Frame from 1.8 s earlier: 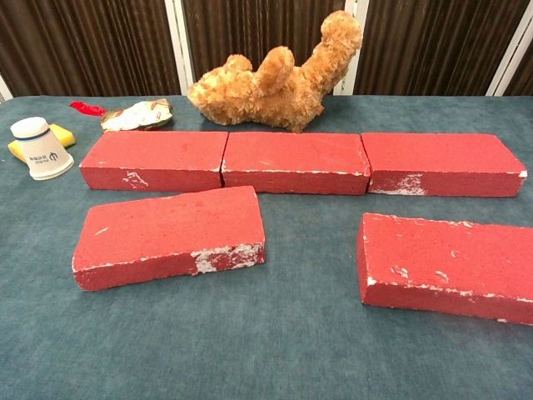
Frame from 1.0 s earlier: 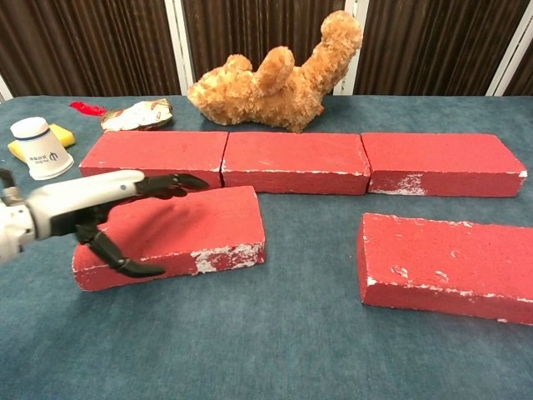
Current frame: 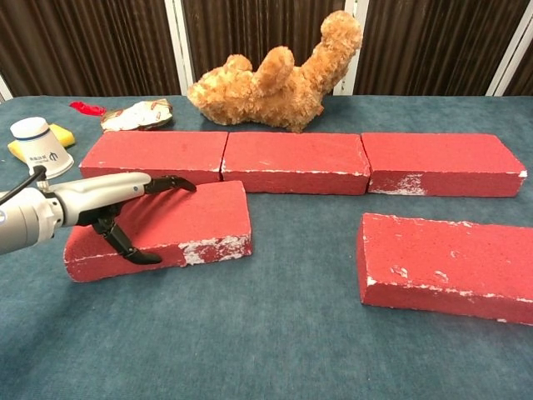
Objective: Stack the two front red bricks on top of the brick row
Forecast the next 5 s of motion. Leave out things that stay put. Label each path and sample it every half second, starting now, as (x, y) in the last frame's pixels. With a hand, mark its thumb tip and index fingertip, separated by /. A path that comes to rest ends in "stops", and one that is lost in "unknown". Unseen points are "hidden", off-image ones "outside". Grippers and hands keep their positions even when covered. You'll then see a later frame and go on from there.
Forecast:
red foam brick: (159, 231) (157, 207) (184, 135) (212, 123) (226, 137) (224, 139) (221, 138) (217, 137) (214, 137) (212, 136) (209, 138)
left robot hand: (161, 260)/(196, 190) (157, 242)/(196, 161) (183, 163)/(221, 96) (210, 145)/(246, 88) (223, 158)/(260, 104) (222, 160)/(258, 106) (218, 159)/(254, 107) (214, 157)/(249, 108) (212, 157)/(247, 109) (209, 157)/(245, 108) (205, 156)/(242, 105)

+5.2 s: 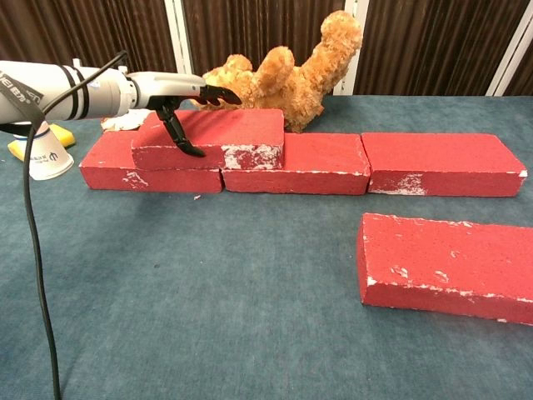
red foam brick: (456, 268) (456, 268) (456, 268) (457, 266) (453, 235) (423, 134) (381, 94) (373, 107) (366, 123) (360, 130) (358, 135)
left robot hand: (204, 155)/(241, 103) (161, 144)/(203, 72) (29, 199)/(53, 122) (0, 208)/(20, 129) (0, 208)/(17, 129) (0, 212)/(15, 134) (0, 215)/(11, 138) (0, 218)/(11, 140) (0, 217)/(9, 140) stops
right robot hand: outside outside (531, 296)/(485, 198) (500, 320)/(442, 217) (481, 276)/(436, 187) (440, 173)/(410, 87) (399, 126)/(367, 53) (392, 132)/(352, 71) (383, 146)/(346, 89) (374, 153)/(340, 97) (372, 157)/(339, 102)

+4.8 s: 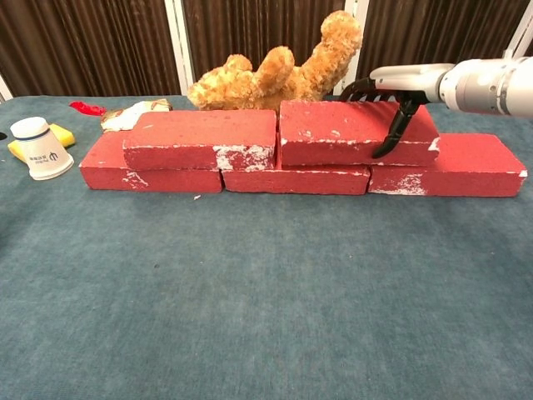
red foam brick: (202, 140) (202, 140) (201, 140) (199, 140) (199, 140) (199, 140) (199, 140) (199, 140) (197, 140) (193, 140) (191, 141)
red foam brick: (358, 133) (359, 136) (356, 139) (353, 139) (354, 139) (354, 140) (354, 140) (354, 140) (351, 140) (346, 140) (344, 140)
right robot hand: (372, 156)/(339, 101) (372, 159)/(340, 103) (370, 161)/(337, 103) (367, 162)/(333, 101) (369, 162)/(335, 102) (371, 156)/(338, 96) (423, 130)/(394, 68) (483, 122)/(460, 61) (447, 147)/(428, 90) (433, 149)/(411, 96) (441, 148)/(418, 94)

